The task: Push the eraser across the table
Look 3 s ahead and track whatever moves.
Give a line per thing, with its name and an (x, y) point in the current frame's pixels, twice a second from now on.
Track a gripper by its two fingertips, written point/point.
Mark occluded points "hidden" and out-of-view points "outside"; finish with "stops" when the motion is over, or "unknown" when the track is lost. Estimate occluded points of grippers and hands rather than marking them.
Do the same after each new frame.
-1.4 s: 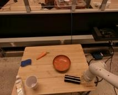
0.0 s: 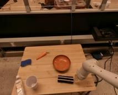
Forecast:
black eraser with white stripes: (66, 79) (64, 79) (62, 79) (61, 79) (59, 79) (57, 79) (57, 79)
robot's right gripper: (75, 80)/(75, 80) (73, 80)/(73, 79) (71, 80)/(70, 79) (69, 79)/(69, 79) (68, 79)/(67, 78) (65, 78)/(65, 78) (65, 78)/(65, 78)

